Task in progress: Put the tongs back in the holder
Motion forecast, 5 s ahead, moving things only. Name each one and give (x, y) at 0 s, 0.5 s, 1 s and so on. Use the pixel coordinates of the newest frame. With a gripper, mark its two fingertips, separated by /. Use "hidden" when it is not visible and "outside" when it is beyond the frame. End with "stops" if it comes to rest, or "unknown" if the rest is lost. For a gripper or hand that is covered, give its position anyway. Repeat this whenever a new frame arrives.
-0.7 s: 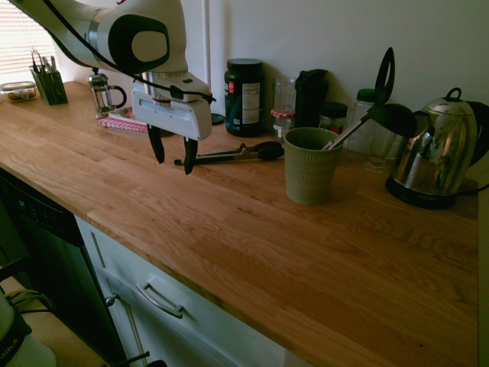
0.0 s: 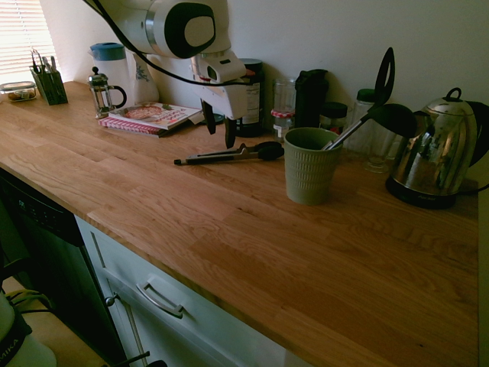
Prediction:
black and steel tongs: (235, 154) (235, 154) (235, 154) (235, 154) (235, 154) (233, 147) (226, 125) (218, 67) (218, 17) (289, 6) (329, 28)
robot gripper: (212, 134)/(229, 148) (222, 137)/(236, 150) (231, 140)/(242, 151) (237, 143)/(246, 153) (239, 149)/(244, 157) (238, 144)/(241, 150) (231, 119)/(235, 126) (224, 56)/(230, 64) (225, 1)/(233, 9) (298, 0)/(305, 1) (333, 16)/(339, 21)

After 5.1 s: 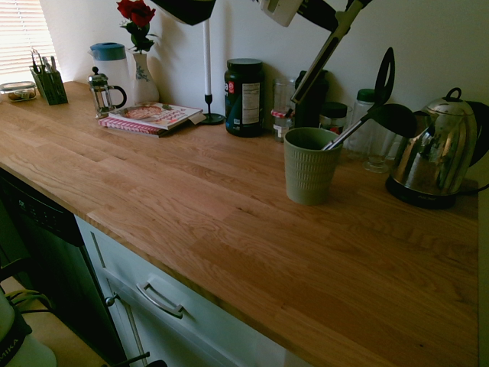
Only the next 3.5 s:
black and steel tongs: (337, 36) (344, 65) (347, 95) (340, 108) (335, 115) (332, 117) stops
robot gripper: (339, 21)/(345, 28) (345, 52)/(350, 59) (346, 83)/(351, 90) (338, 97)/(344, 106) (329, 100)/(337, 111) (314, 82)/(324, 90) (277, 87)/(291, 90) (211, 121)/(231, 119)

